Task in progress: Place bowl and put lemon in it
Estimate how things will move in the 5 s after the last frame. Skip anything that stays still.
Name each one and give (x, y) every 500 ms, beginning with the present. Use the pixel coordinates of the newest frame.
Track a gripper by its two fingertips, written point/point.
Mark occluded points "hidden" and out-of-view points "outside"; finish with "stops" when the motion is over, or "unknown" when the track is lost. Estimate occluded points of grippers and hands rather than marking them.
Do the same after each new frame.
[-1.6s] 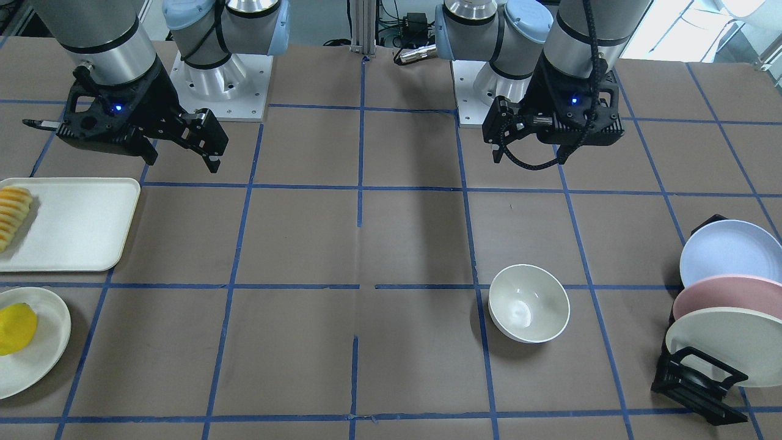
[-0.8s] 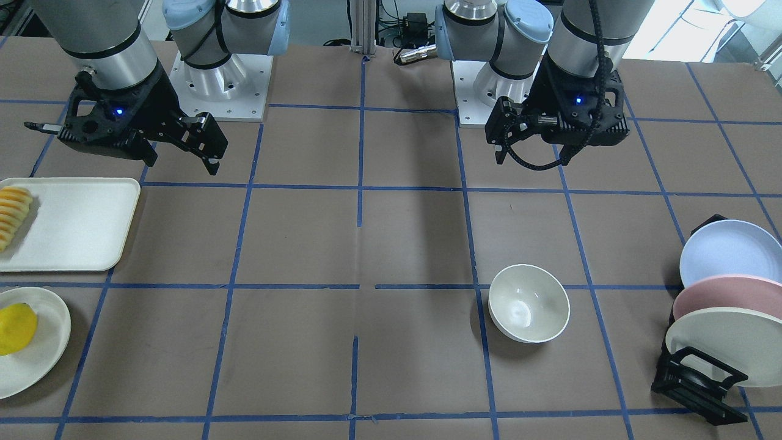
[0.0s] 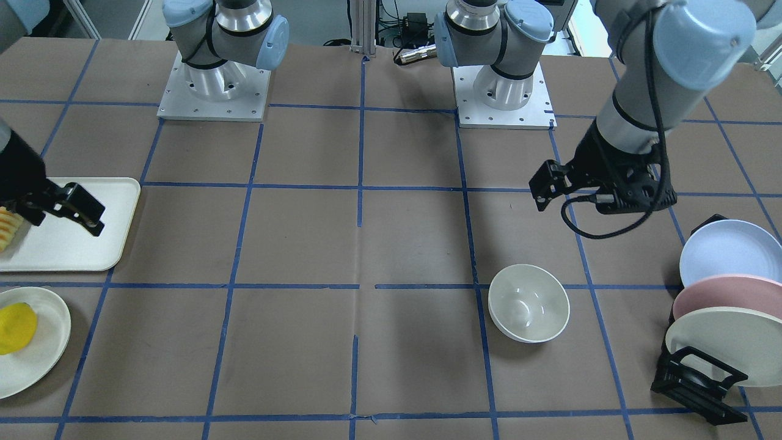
white bowl: (529, 303) (529, 303) (529, 303) (529, 303) (529, 302) (529, 301) (527, 295) (472, 292) (421, 289) (397, 287) (373, 285)
yellow lemon: (13, 329) (13, 329) (13, 329) (13, 329) (12, 328) (10, 327) (1, 321) (10, 314) (25, 306) (94, 302) (163, 297)
robot's left gripper: (593, 202)/(540, 206) (622, 269)/(574, 271) (603, 294)/(560, 294) (580, 303)/(541, 302) (562, 307)/(552, 306) (557, 305)/(557, 305) (561, 299)/(561, 299) (552, 286)/(552, 286) (450, 286)/(450, 286) (400, 274)/(400, 274) (395, 283)/(395, 283)
robot's right gripper: (101, 229)/(46, 219) (29, 276)/outside (11, 315)/outside (21, 331)/outside (27, 330)/outside (27, 330)/outside (12, 328)/outside outside (51, 303)/(7, 299) (133, 299)/(90, 294) (196, 290)/(155, 285)

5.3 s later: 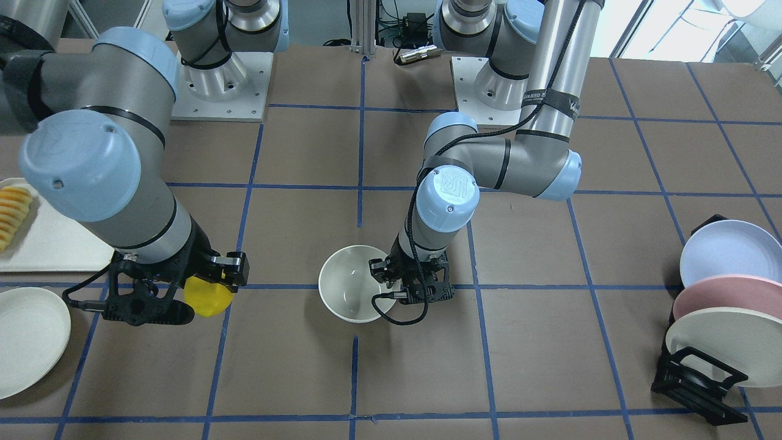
yellow lemon: (208, 295) (248, 294) (288, 293) (322, 291) (350, 288) (355, 288) stops
robot's left gripper: (399, 283)/(392, 284) (434, 259)/(387, 265) (458, 192)/(403, 195) (507, 183)/(449, 183) (562, 187)/(507, 185) (569, 184)/(512, 182) (563, 170)/(504, 167) stops
robot's right gripper: (234, 285)/(192, 282) (267, 281)/(226, 279) (310, 285)/(271, 285) (342, 283)/(305, 283) (370, 286)/(335, 286) (378, 285)/(345, 285) (377, 285)/(344, 285) (375, 285)/(343, 285) (373, 287)/(342, 287) (376, 285)/(334, 284) (346, 275)/(295, 271)

